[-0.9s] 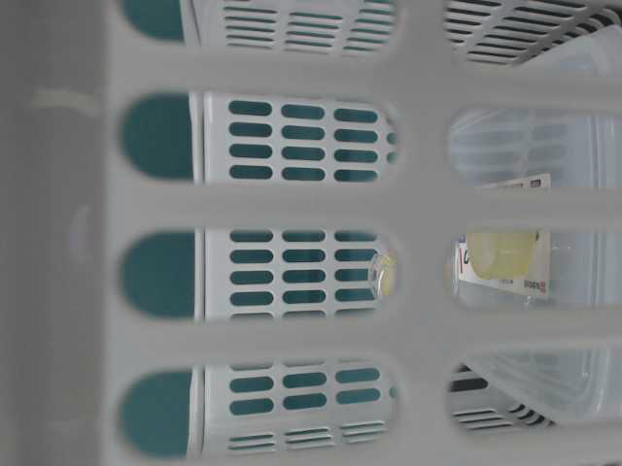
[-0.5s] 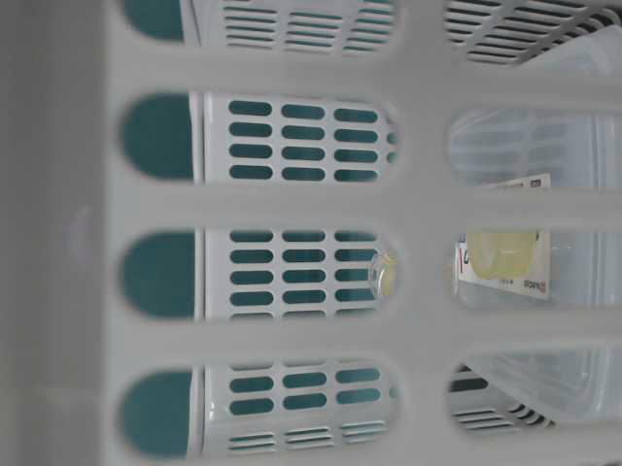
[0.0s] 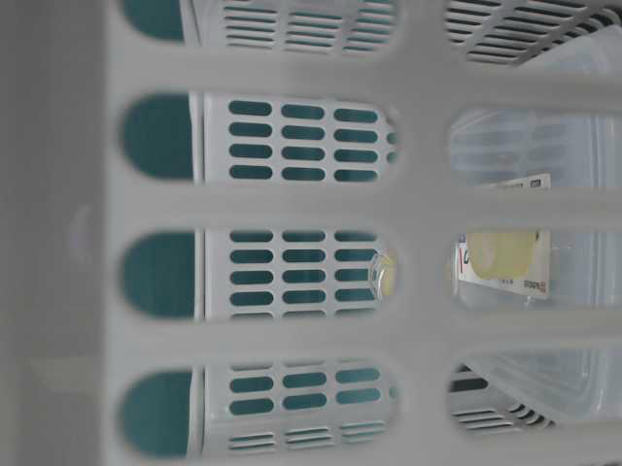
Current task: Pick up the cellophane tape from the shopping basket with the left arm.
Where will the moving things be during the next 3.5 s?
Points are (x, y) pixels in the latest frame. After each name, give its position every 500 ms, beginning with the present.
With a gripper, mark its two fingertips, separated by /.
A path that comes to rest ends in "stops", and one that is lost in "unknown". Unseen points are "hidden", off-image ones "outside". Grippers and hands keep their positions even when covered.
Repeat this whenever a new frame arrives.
black robot gripper: outside (272, 250)/(273, 239) (393, 238)/(381, 223) (492, 250)/(455, 214) (539, 241)/(525, 221) outside outside outside

